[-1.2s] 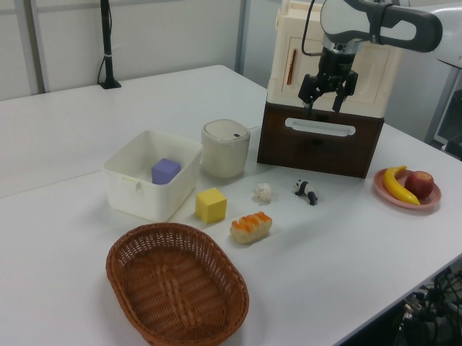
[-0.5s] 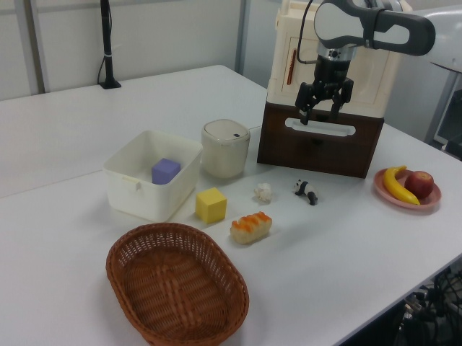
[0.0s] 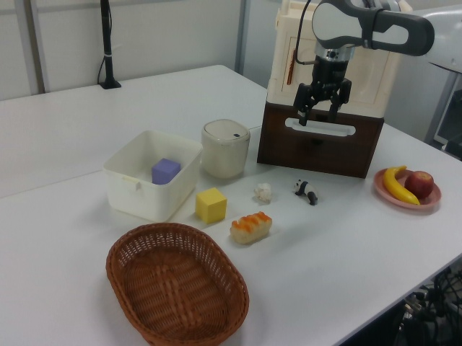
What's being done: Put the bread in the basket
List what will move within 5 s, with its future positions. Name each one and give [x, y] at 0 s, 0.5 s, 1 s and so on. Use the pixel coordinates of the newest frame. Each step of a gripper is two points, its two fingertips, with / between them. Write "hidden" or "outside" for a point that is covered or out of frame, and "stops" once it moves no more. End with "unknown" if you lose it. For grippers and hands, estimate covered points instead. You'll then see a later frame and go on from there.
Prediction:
bread roll: [251, 228] [251, 228] [251, 228] [251, 228] [251, 228] [250, 229] [249, 222] [240, 207] [218, 212] [204, 249] [204, 270]
gripper: [331, 120]/[304, 125] [331, 129]/[305, 135] [325, 144]/[306, 153] [300, 159]/[295, 173] [273, 185]/[276, 204] [260, 212]/[267, 233] [257, 223]/[261, 235] [257, 191]/[260, 201] [224, 199]/[227, 211] [203, 223]/[208, 246] [199, 218]/[202, 249]

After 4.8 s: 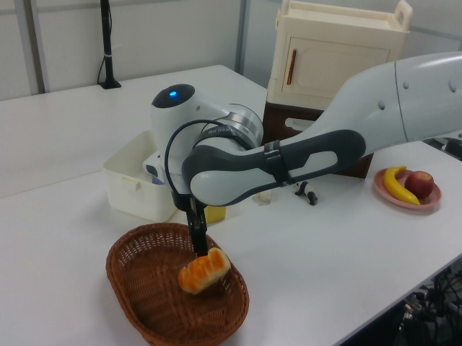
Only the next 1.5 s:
gripper: [198, 222]/[202, 253] [217, 196]/[217, 224] [279, 151]/[258, 167] [314, 134]/[286, 139]

